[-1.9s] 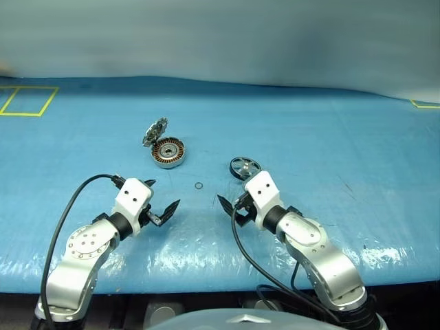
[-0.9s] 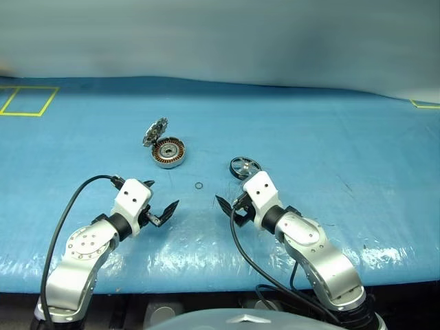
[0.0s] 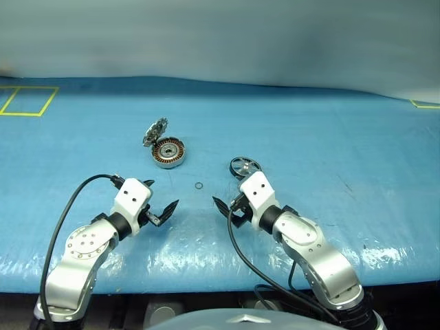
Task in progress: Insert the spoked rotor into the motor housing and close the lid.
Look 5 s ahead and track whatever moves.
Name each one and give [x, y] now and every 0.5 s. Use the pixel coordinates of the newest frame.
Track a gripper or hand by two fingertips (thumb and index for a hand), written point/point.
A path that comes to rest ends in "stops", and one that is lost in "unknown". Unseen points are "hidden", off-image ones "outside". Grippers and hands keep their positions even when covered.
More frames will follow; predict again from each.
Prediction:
round motor housing: [168, 153] [168, 153] [168, 153] [168, 153] [168, 153] [168, 153] [168, 153] [168, 153] [168, 153] [161, 157] [151, 167]
silver housing lid: [155, 131] [155, 131] [155, 131] [155, 131] [155, 131] [155, 130] [157, 126] [157, 126] [157, 126] [153, 131] [147, 142]
left gripper: [155, 181]/[179, 199] [151, 184]/[177, 201] [133, 201]/[164, 211] [133, 209]/[165, 217] [137, 169]/[162, 189] [152, 140]/[163, 168] [165, 141]/[165, 172] [170, 141]/[168, 172] [169, 141]/[167, 170] [164, 147]/[158, 174] [156, 156]/[144, 182]
right gripper: [212, 197]/[239, 181] [208, 200]/[229, 176] [183, 187]/[186, 149] [165, 176]/[167, 140] [190, 181]/[205, 155] [212, 191]/[236, 171] [221, 203]/[245, 183] [221, 207]/[245, 188] [220, 207]/[243, 189] [218, 204]/[243, 188] [217, 201]/[242, 186]

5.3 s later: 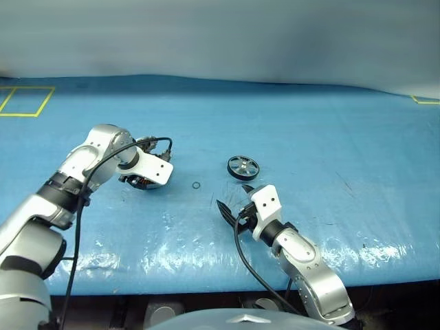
round motor housing: [145, 173] [154, 184] [166, 187] [179, 190] [176, 191] [175, 192] [174, 192] stops
silver housing lid: [143, 148] [151, 157] [163, 163] [175, 168] [170, 168] [170, 167] [168, 167] [163, 168] stops
left gripper: [151, 162]/[136, 186] [159, 171]/[144, 199] [170, 174]/[154, 204] [182, 177]/[164, 210] [180, 180]/[174, 224] [169, 197]/[184, 229] [154, 205]/[184, 223] [147, 197]/[177, 212] [152, 198]/[182, 211] [157, 201]/[186, 215] [158, 203]/[188, 216]
right gripper: [217, 199]/[242, 185] [216, 201]/[241, 187] [217, 202]/[242, 187] [217, 202]/[242, 188] [213, 201]/[238, 185] [203, 200]/[225, 183] [195, 195]/[212, 181] [191, 190]/[205, 180] [192, 190]/[201, 181] [200, 189]/[205, 184] [200, 192]/[205, 186]

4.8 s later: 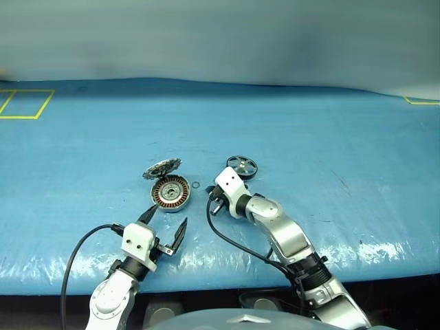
small black ring washer: [195, 185] [195, 185] [192, 185] [212, 184] [198, 183] [181, 188] [167, 192] [170, 190] [170, 190] hidden hidden
left gripper: [158, 204]/[187, 217] [159, 202]/[188, 215] [158, 201]/[187, 214] [155, 201]/[185, 214] [154, 201]/[184, 213] [153, 201]/[183, 213] [152, 201]/[182, 213] [153, 203]/[184, 214] [159, 202]/[190, 214] [154, 202]/[185, 213] [146, 202]/[178, 212]
right gripper: [206, 190]/[208, 187] [192, 194]/[201, 184] [188, 190]/[192, 186] [210, 185]/[212, 182] [196, 184]/[198, 181] [179, 189]/[182, 186] [166, 193]/[168, 190] [165, 198]/[176, 184] [167, 194]/[170, 190] stops

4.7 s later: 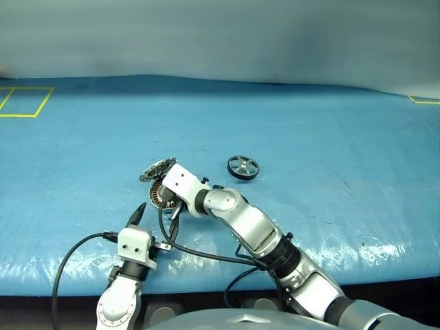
left gripper: [146, 202]/[178, 212] [146, 201]/[178, 212] [146, 200]/[177, 211] [150, 200]/[182, 211] [156, 200]/[187, 211] [162, 200]/[193, 212] [163, 199]/[193, 211] [162, 200]/[193, 212] stops
right gripper: [166, 192]/[168, 190] [166, 192]/[169, 189] [166, 192]/[169, 189] [183, 185]/[189, 182] [211, 174]/[222, 171] [240, 162]/[256, 159] [242, 166]/[258, 162] [239, 167]/[255, 163] [234, 166]/[250, 162] [230, 167]/[246, 163] [233, 171]/[244, 167]

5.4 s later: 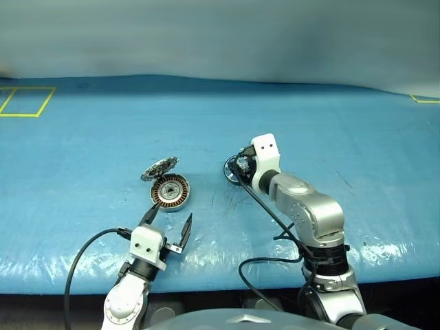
spoked rotor: [239, 170] [239, 170] [242, 170] [243, 171] [232, 175] [203, 186] [175, 197] [169, 190] stops
left gripper: [161, 201]/[192, 212] [161, 200]/[192, 211] [161, 200]/[192, 211] [162, 201]/[193, 212] [162, 202]/[193, 213] [160, 202]/[191, 213] [158, 202]/[190, 213] [153, 205]/[185, 214] stops
right gripper: [230, 166]/[244, 162] [232, 166]/[243, 163] [235, 171]/[241, 168] [238, 171]/[243, 168] [230, 176]/[234, 172] [202, 186]/[206, 182] [175, 197]/[177, 192] [171, 192]/[174, 187] [173, 194]/[177, 184] [176, 202]/[181, 179] [172, 189]/[174, 185]

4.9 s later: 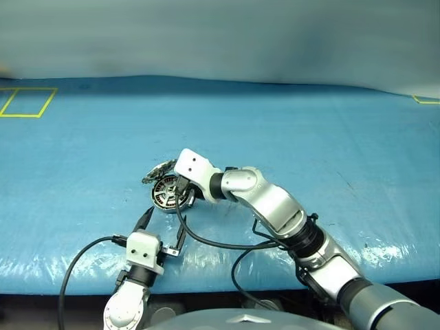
silver housing lid: [160, 171] [160, 171] [160, 171] [160, 171] [160, 171] [163, 171] [173, 190] stops
left gripper: [155, 206]/[186, 215] [153, 204]/[185, 214] [143, 194]/[171, 207] [142, 131]/[149, 135] [157, 140]/[159, 143] [164, 160]/[166, 163] [174, 181]/[176, 184] [170, 168]/[172, 170] [159, 188]/[162, 189] [158, 198]/[161, 200] [158, 193]/[161, 195]
right gripper: [173, 188]/[176, 184] [166, 192]/[168, 189] [176, 181]/[177, 178] [207, 193]/[209, 191] [211, 197]/[213, 195] [209, 198]/[211, 196] [208, 197]/[210, 195] [208, 182]/[209, 179] [200, 182]/[201, 179] [200, 189]/[201, 186] [199, 188]/[201, 186]
human hand: outside outside outside outside outside outside outside [213, 139]/[215, 134] [188, 189]/[181, 171] [179, 193]/[166, 178] [173, 186]/[166, 177]

